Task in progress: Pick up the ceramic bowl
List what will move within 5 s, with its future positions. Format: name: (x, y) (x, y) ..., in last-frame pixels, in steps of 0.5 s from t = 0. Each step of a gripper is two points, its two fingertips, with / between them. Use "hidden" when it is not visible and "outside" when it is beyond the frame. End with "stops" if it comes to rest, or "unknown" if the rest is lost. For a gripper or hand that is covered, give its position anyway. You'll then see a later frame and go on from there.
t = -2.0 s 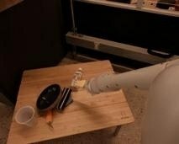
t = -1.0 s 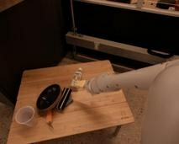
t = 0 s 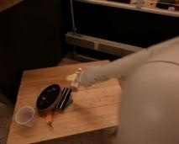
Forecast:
black ceramic bowl: (49, 98) hidden hidden hidden (49, 98) (49, 98) (49, 98) (46, 99) (43, 100) stops
robot's right gripper: (67, 79)/(84, 86) (60, 74)/(79, 79) (56, 80)/(75, 84) (54, 84)/(72, 88) (52, 87)/(70, 92) (49, 91)/(66, 95) (47, 93)/(65, 97) (50, 94)/(62, 96) (54, 95)/(59, 96) (55, 95)/(60, 96) (50, 95)/(63, 97)

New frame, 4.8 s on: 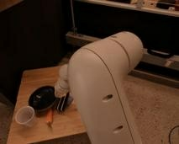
robot's right gripper: (52, 95)/(61, 97) (47, 94)/(65, 97) (46, 94)/(64, 97) (46, 94)/(64, 97) (49, 95)/(60, 96) (48, 95)/(59, 96) (47, 96)/(59, 97) (47, 97)/(59, 98) stops

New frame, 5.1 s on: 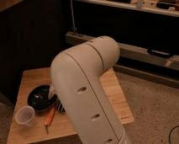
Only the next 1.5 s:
black ceramic bowl: (42, 99) (39, 98) (40, 97) (46, 85)
robot's right gripper: (47, 98)/(58, 99) (50, 99)/(54, 99) (53, 97)/(54, 97) (59, 88)/(60, 88)

